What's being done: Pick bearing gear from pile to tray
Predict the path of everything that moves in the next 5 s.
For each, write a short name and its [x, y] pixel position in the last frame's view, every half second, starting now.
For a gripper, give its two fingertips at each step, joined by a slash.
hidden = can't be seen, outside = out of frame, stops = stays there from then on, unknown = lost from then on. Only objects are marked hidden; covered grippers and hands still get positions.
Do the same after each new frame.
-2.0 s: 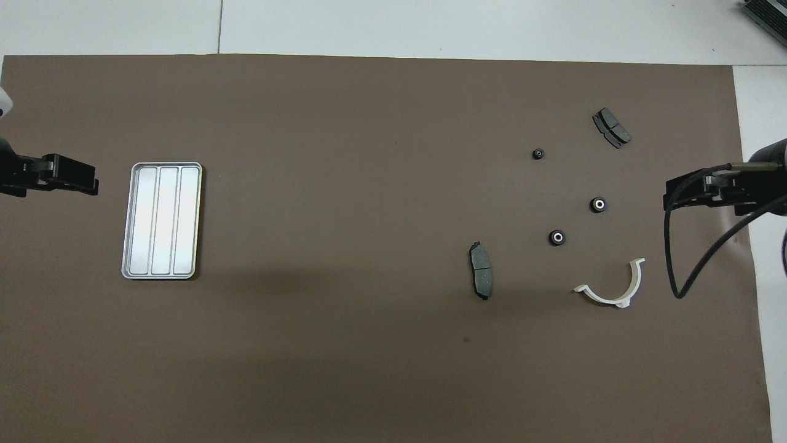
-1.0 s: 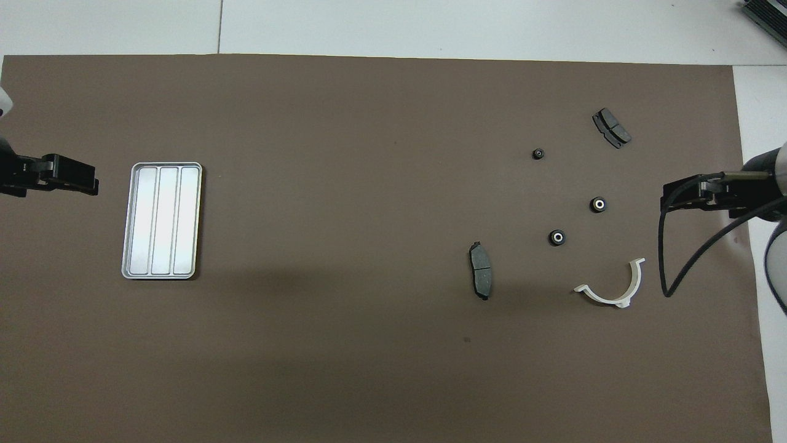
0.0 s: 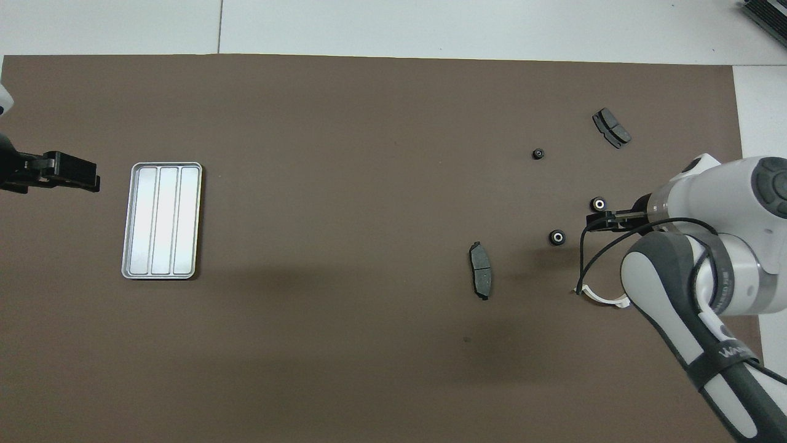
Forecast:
black bearing gear: [557, 237] [557, 237] hidden hidden hidden hidden hidden hidden hidden [353, 240] [353, 240]
robot's left gripper: [88, 182]/[19, 184] [94, 181]/[26, 184] [97, 187]/[29, 190] [96, 189]/[29, 192] [96, 189]/[29, 192] [92, 192]/[26, 195] [82, 195]/[15, 200] [85, 195]/[19, 200] [126, 187]/[62, 194] [256, 176]/[199, 186] [341, 190]/[293, 197]
robot's right gripper: [641, 223]/[594, 224] [593, 226]/[551, 231] [576, 233]/[546, 238] [568, 233]/[553, 235] [535, 216]/[519, 217] [438, 231]/[422, 231] [377, 232]/[361, 230] [366, 238]/[343, 236] [415, 202]/[371, 196] [543, 166]/[496, 164] [626, 168]/[579, 171]

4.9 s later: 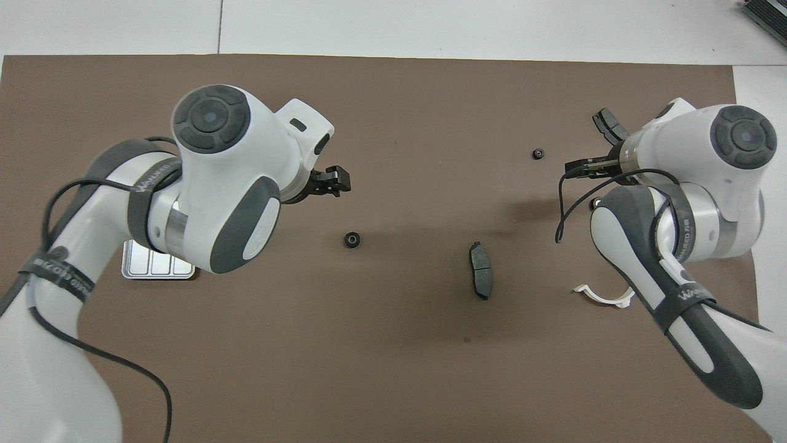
black bearing gear: [353, 240] [353, 240] hidden hidden hidden [269, 178] [202, 183] [158, 197] [153, 203] [153, 203] hidden
black bearing gear: [598, 204] [598, 204] hidden hidden hidden hidden hidden hidden hidden [353, 219] [353, 219]
robot's left gripper: [334, 187]/[284, 194] [376, 212]/[333, 217] [381, 235]/[340, 237] [372, 235]/[344, 236] [363, 236]/[347, 237] [328, 200]/[311, 202] [204, 171]/[187, 172] [149, 199]/[133, 198] [162, 191]/[122, 189] [235, 171]/[190, 176] [346, 199]/[301, 206]
robot's right gripper: [622, 167]/[575, 171] [643, 174]/[599, 181] [627, 189]/[585, 196] [607, 200]/[585, 203] [595, 190]/[580, 193] [527, 188]/[511, 187] [434, 199]/[418, 195] [370, 211]/[355, 206] [377, 216]/[338, 207] [464, 166]/[420, 158] [548, 148]/[502, 146]

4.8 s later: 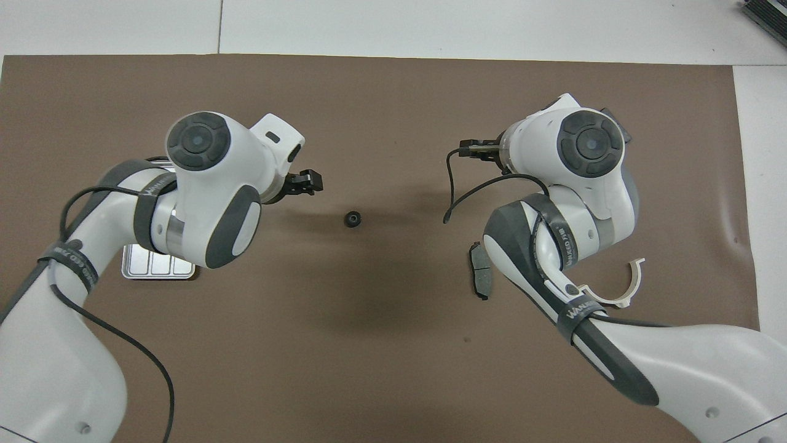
black bearing gear: [353, 219] [353, 219] [353, 219] hidden hidden [276, 187] [179, 175] [105, 193] [97, 219] [119, 234] [134, 244]
robot's left gripper: [310, 186]/[265, 194] [364, 195]/[320, 200] [363, 194]/[325, 197] [362, 206]/[338, 207] [354, 209]/[342, 210] [285, 172]/[272, 173] [185, 157]/[170, 159] [92, 178]/[77, 180] [101, 209]/[87, 211] [124, 221]/[110, 223] [144, 237]/[131, 239]
robot's right gripper: [521, 153]/[475, 149] [574, 145]/[529, 143] [567, 145]/[529, 145] [553, 147]/[526, 148] [571, 132]/[540, 132] [589, 131]/[553, 131] [577, 134]/[542, 137] [555, 143]/[522, 148] [559, 149]/[529, 154] [550, 148]/[531, 151] [542, 148]/[532, 149]

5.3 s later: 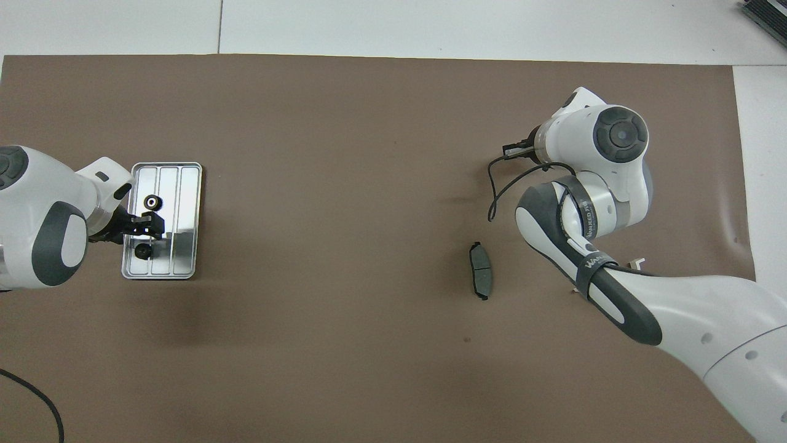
robot's left gripper: [153, 231]/[118, 236] [176, 187]/[130, 197] [231, 172]/[185, 186] [280, 154]/[238, 169] [347, 177]/[310, 189] [368, 196]/[336, 204] [363, 211]/[338, 218] [362, 224]/[340, 229] [367, 229]/[346, 234] [362, 231]/[351, 233] [338, 212]/[327, 216]
robot's right gripper: [527, 145]/[516, 147] [418, 182]/[408, 183] [364, 222]/[354, 223] [384, 214]/[349, 217] [472, 182]/[423, 178] [528, 190]/[473, 183] [637, 191]/[573, 190] [720, 184]/[653, 184] [720, 191]/[653, 191] stops

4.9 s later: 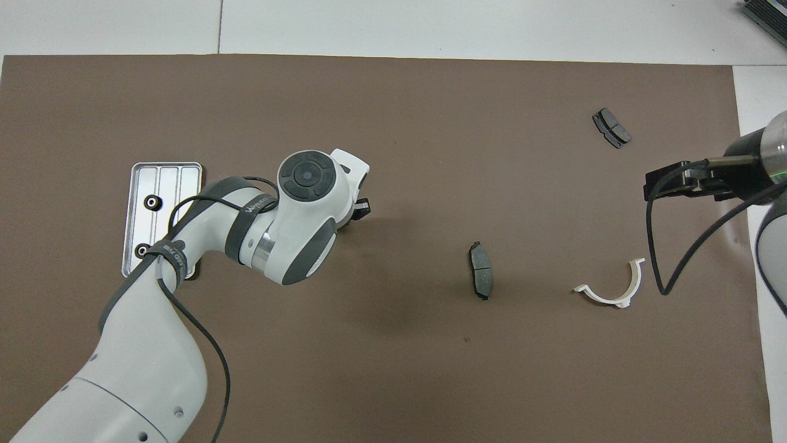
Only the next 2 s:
small black bearing gear: hidden [202, 180] [181, 198] [180, 206] [181, 207]
robot's left gripper: [344, 217]/[333, 220] [228, 172]/[216, 176] [171, 198]/[159, 201] [162, 174]/[120, 183] [94, 156]/[31, 168]

